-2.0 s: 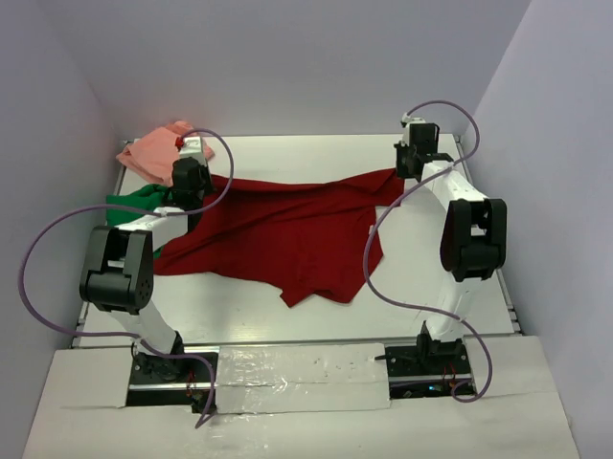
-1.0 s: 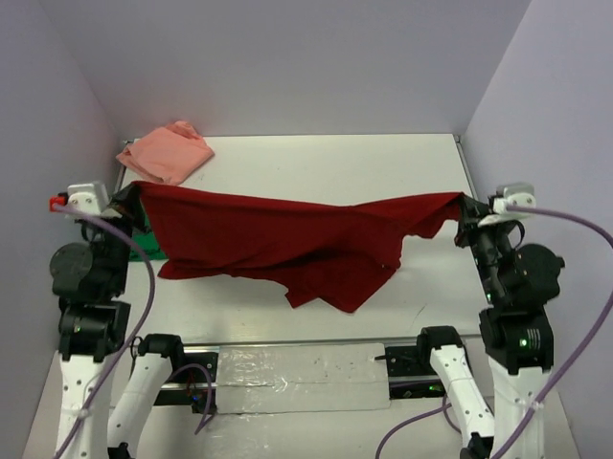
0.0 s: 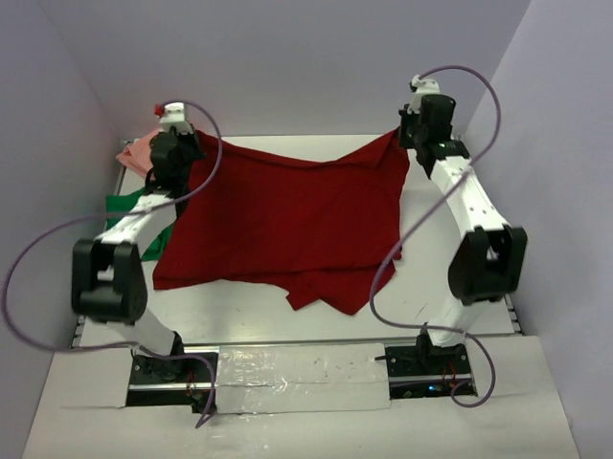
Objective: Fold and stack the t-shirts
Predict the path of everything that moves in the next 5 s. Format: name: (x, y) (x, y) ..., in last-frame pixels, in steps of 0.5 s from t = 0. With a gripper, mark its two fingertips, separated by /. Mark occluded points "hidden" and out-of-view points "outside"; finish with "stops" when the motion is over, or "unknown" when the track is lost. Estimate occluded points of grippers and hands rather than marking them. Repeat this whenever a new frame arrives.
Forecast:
red t-shirt: (286, 219) (304, 195) (294, 206) (295, 181) (280, 138) (279, 167) (286, 196) (295, 225) (301, 206) (306, 189) (306, 189)
robot's left gripper: (195, 131)/(195, 131) (203, 115)/(203, 115) (183, 145)/(183, 145) (136, 83)/(136, 83) (39, 30)/(39, 30) (30, 50)/(30, 50) (165, 32)/(165, 32) (211, 128)/(211, 128) (200, 136)/(200, 136) (198, 146)/(198, 146) (190, 160)/(208, 160)
robot's right gripper: (402, 131)/(402, 131) (407, 115)/(407, 115) (411, 147)/(411, 147) (445, 75)/(445, 75) (537, 26)/(537, 26) (562, 79)/(562, 79) (401, 37)/(401, 37) (380, 113)/(380, 113) (378, 115)/(378, 115) (377, 123)/(377, 123) (371, 149)/(379, 147)

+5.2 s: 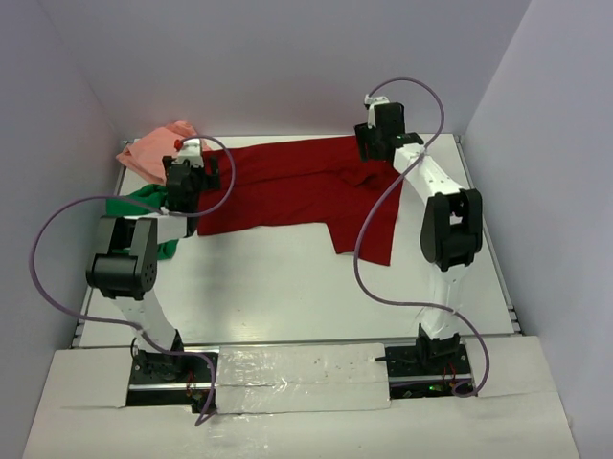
red t-shirt: (306, 189) (306, 189) (306, 189) (306, 189) (306, 189) (307, 194) (300, 206) (297, 209) (297, 209) (301, 214) (313, 224)
robot's left gripper: (184, 166)/(213, 166) (185, 174)/(211, 174) (215, 195)/(215, 195) (223, 196)/(223, 196) (222, 216)/(222, 216) (225, 229)/(225, 229) (217, 257)/(217, 257) (220, 238)/(226, 239) (215, 194)/(228, 197) (201, 183)/(217, 186) (202, 188)/(218, 191)
robot's right gripper: (365, 154)/(385, 149) (375, 170)/(376, 169) (367, 197)/(367, 197) (364, 211)/(364, 211) (365, 221)/(365, 221) (365, 214)/(365, 214) (368, 217)/(368, 217) (363, 220)/(363, 220) (350, 217)/(350, 217) (355, 222)/(355, 222) (375, 250)/(375, 250)

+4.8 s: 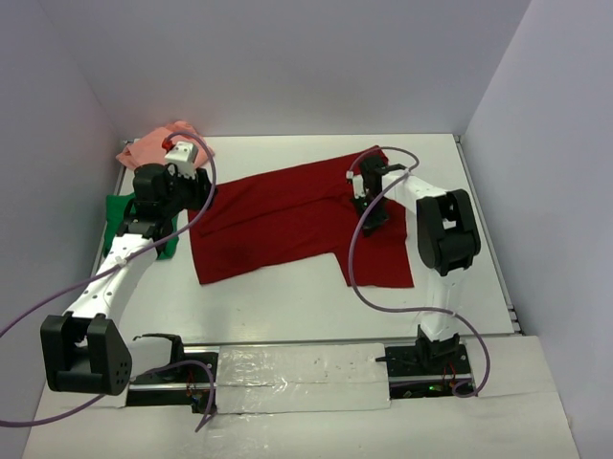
red t-shirt: (306, 219) (318, 230) (326, 239) stops
robot's left gripper: (201, 185)/(216, 188) (205, 190)/(220, 193) (214, 199)/(226, 201) (217, 221)/(223, 221) (210, 241)/(218, 241) (214, 245)/(222, 245) (215, 238)/(223, 238) (220, 238)/(222, 238) stops
robot's right gripper: (365, 235)/(365, 235) (386, 264)/(386, 264) (369, 219)/(380, 215) (370, 204)/(381, 201) (373, 204)/(385, 201) (373, 205)/(385, 201) (371, 207)/(383, 203) (375, 208)/(387, 205) (393, 226)/(406, 222) (396, 243)/(408, 240) (393, 250)/(405, 247)

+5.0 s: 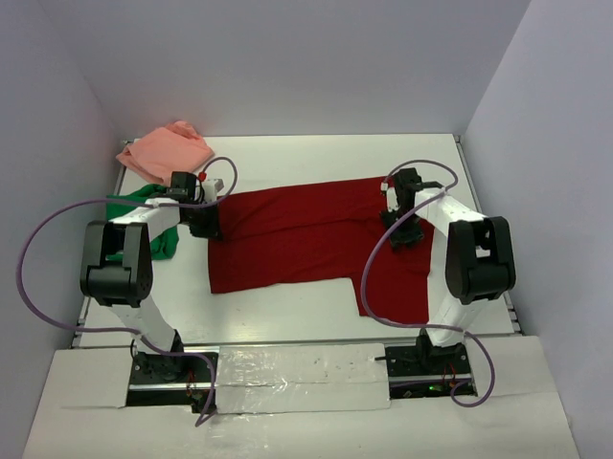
red t-shirt: (328, 240) (328, 240) (328, 240) (328, 240) (329, 241) (330, 241) (330, 242) (330, 242) (330, 242) (329, 238) (326, 224)
robot's left gripper: (222, 238)/(222, 238) (222, 237)/(222, 237) (223, 236)/(223, 236) (223, 236)/(223, 236) (223, 234)/(223, 234) (223, 233)/(223, 233) (223, 233)/(223, 233) (222, 225)/(222, 225) (219, 199)/(219, 199) (219, 182)/(219, 182) (214, 156)/(214, 156)
robot's right gripper: (393, 250)/(405, 247) (384, 240)/(395, 235) (396, 243)/(407, 237) (402, 240)/(402, 240) (408, 237)/(408, 237) (431, 219)/(431, 219) (436, 210)/(436, 210) (433, 201)/(433, 201) (427, 181)/(427, 181) (424, 151)/(424, 151) (423, 126)/(423, 126)

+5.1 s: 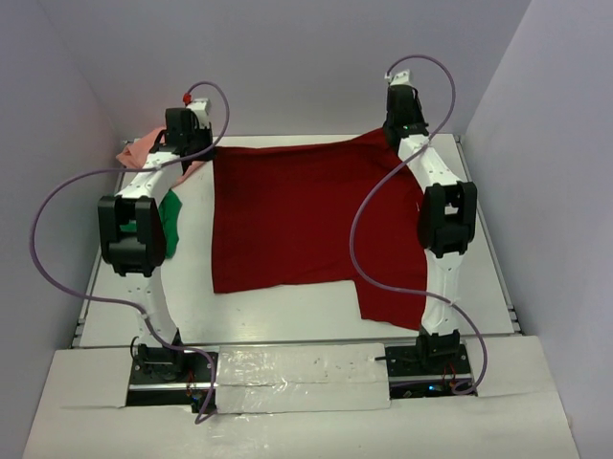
red t-shirt: (326, 222) (326, 219) (327, 226) (328, 233) (329, 237) stops
robot's left gripper: (214, 151)/(214, 151) (213, 147)/(213, 147) (210, 161)/(210, 161) (212, 178)/(212, 178) (217, 197)/(217, 197) (216, 214)/(216, 214) (209, 225)/(223, 225) (212, 212)/(225, 212) (220, 225)/(229, 225) (212, 237)/(222, 240) (218, 254)/(218, 254)
robot's right gripper: (423, 119)/(423, 119) (419, 113)/(419, 113) (417, 140)/(417, 140) (422, 140)/(422, 140) (418, 171)/(418, 171) (426, 172)/(426, 172) (411, 186)/(432, 179) (400, 192)/(422, 184) (396, 203)/(417, 196) (410, 250)/(431, 238) (403, 258)/(403, 258)

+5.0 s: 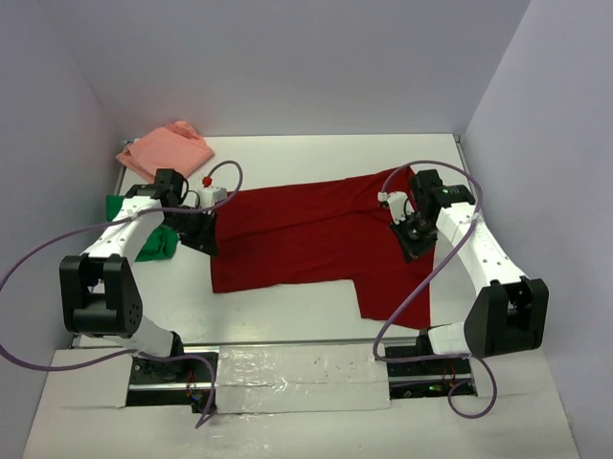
red t-shirt: (329, 240) (331, 238) (332, 236) (329, 229) (322, 222) stops
robot's left gripper: (217, 254)/(217, 254) (225, 227)/(225, 227) (229, 220)/(229, 220) (232, 196)/(232, 196) (230, 178)/(230, 178) (227, 187)/(227, 187) (227, 190)/(227, 190) (227, 193)/(227, 193) stops
robot's right gripper: (406, 261)/(406, 261) (391, 230)/(391, 230) (386, 206)/(386, 206) (389, 199)/(389, 199) (392, 197)/(392, 197) (388, 218)/(388, 218) (370, 218)/(380, 216) (374, 215)/(384, 212) (376, 217)/(383, 214) (372, 222)/(377, 220) (371, 223)/(378, 219)

